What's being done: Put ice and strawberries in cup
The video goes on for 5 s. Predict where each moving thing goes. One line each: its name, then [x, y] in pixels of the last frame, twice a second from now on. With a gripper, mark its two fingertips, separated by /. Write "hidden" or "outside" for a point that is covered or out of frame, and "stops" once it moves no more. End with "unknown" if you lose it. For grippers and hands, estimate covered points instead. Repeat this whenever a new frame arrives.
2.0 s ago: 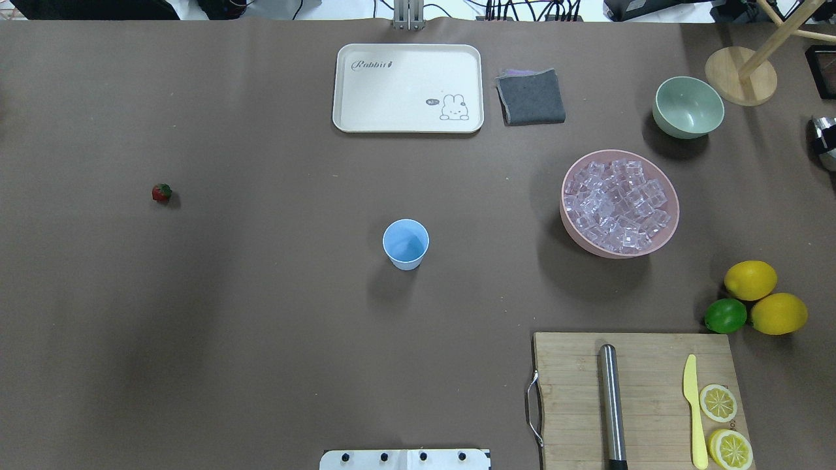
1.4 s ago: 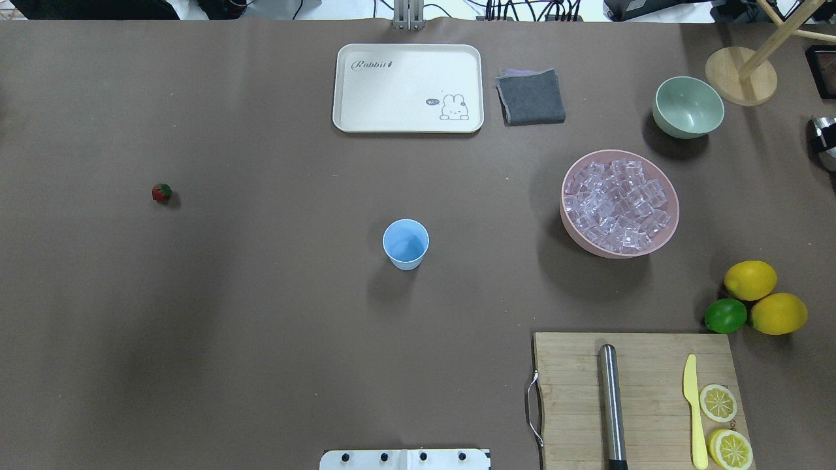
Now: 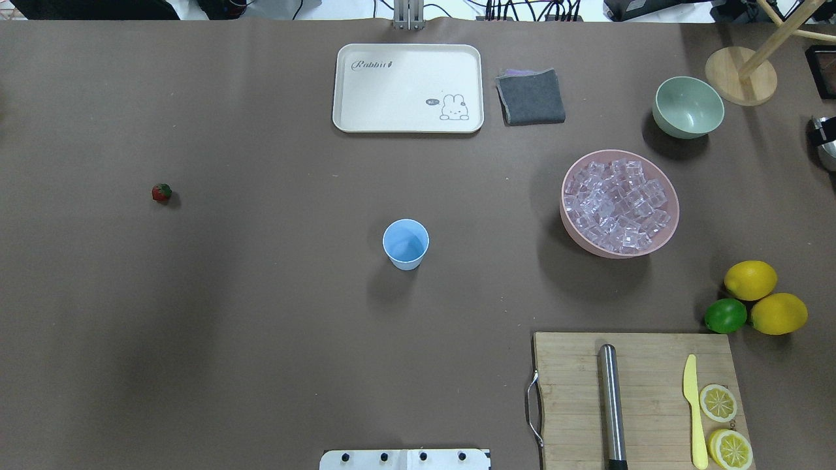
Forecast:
robot's right gripper: [813, 141]/outside [791, 146]/outside [693, 150]/[740, 137] [623, 148]/[667, 139] [598, 170]/[642, 161] [595, 190]/[639, 180] [591, 200]/[632, 192] [598, 209]/[637, 201] [594, 220]/[627, 214] [602, 214]/[605, 214] [617, 192]/[617, 192]

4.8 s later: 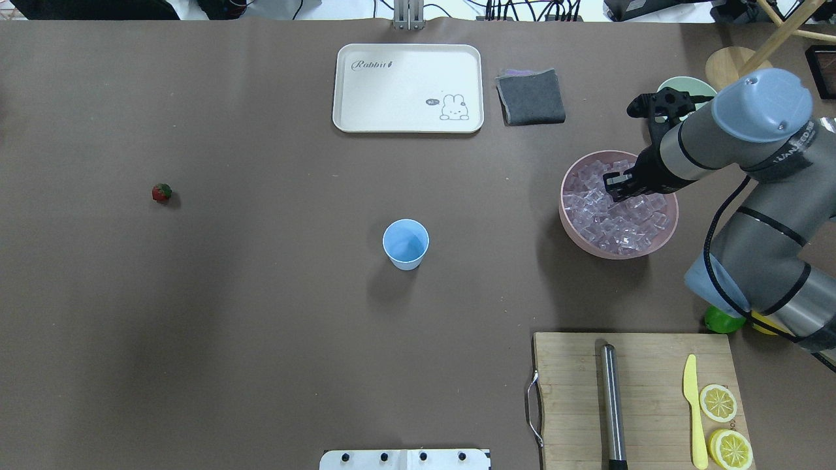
robot's right gripper: [613, 199]/[613, 199] [608, 182]/[619, 182] [581, 172]/[626, 177] [578, 179]/[621, 187] [578, 188]/[613, 194] [577, 193]/[612, 199] [578, 198]/[605, 202] [585, 189]/[605, 193] [608, 175]/[609, 176] [595, 174]/[618, 179] [582, 183]/[627, 191]

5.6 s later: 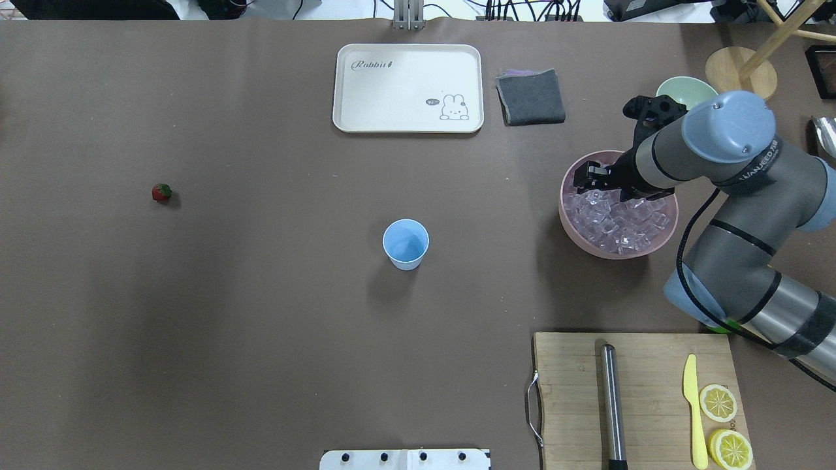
clear ice cube: [593, 187] hidden hidden hidden hidden [599, 152] [540, 150] [470, 173] [426, 215] [409, 226] [397, 238]
robot's right gripper: [580, 190]/[618, 197] [582, 193]/[613, 199] [586, 195]/[607, 199] [590, 196]/[601, 198] [593, 185]/[604, 187] [592, 160]/[604, 163] [537, 145]/[548, 148] [466, 177]/[478, 178] [424, 220]/[436, 219] [414, 224]/[426, 222] [397, 229]/[409, 226]

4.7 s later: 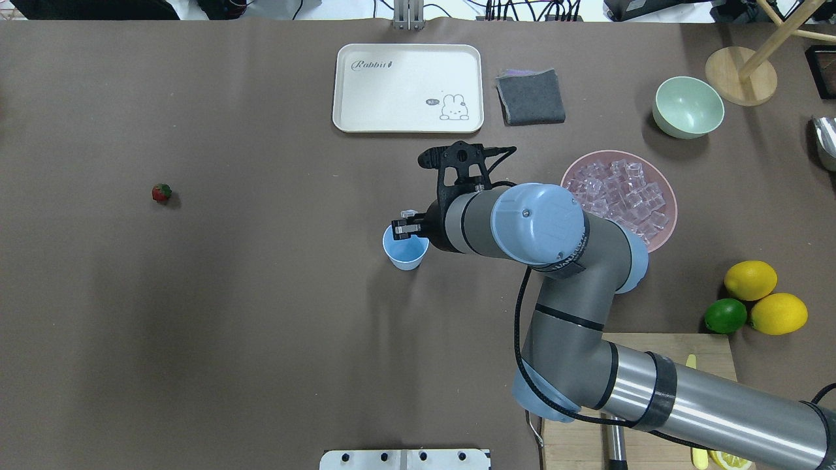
clear ice cube: [402, 231] [397, 243] [410, 249] stops
robot's right gripper: [404, 224]/[416, 222] [394, 233]/[407, 231] [381, 233]/[430, 224] [434, 201]/[482, 195] [508, 170]/[554, 167] [578, 165]/[624, 162] [602, 179]/[646, 177] [590, 199]/[626, 196] [577, 215]/[615, 211] [581, 218]/[616, 214] [588, 213]/[604, 212]

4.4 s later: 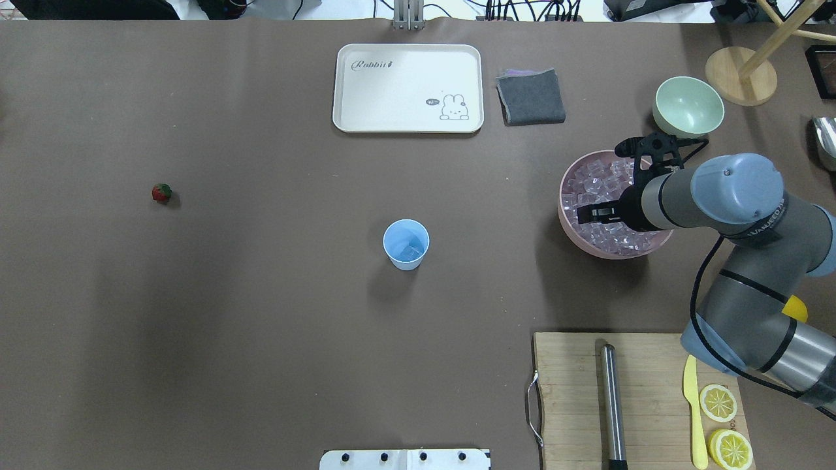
clear ice cube: [594, 218] [598, 208] [601, 199] [584, 188] [540, 175] [491, 184] [446, 213] [423, 225] [400, 238] [393, 239] [391, 241]
robot's right gripper: [581, 217]/[616, 214] [585, 215]/[606, 213] [597, 202]/[608, 201] [587, 182]/[597, 181] [539, 159]/[550, 158] [480, 177]/[491, 175] [437, 206]/[448, 203] [415, 221]/[427, 218] [402, 218]/[414, 215] [397, 218]/[409, 215] [395, 221]/[407, 218]

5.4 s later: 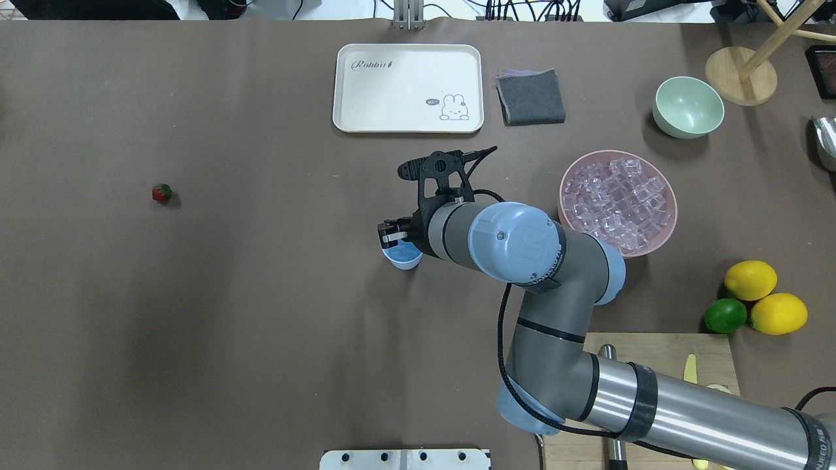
robot's right gripper: [387, 226]/[412, 218] [383, 217]/[432, 204] [444, 178]/[491, 170] [517, 166]/[564, 161] [581, 172]/[625, 169] [601, 181]/[641, 178] [596, 193]/[633, 190] [589, 209]/[625, 204] [590, 215]/[623, 211] [598, 215]/[611, 213] [600, 201]/[611, 199]

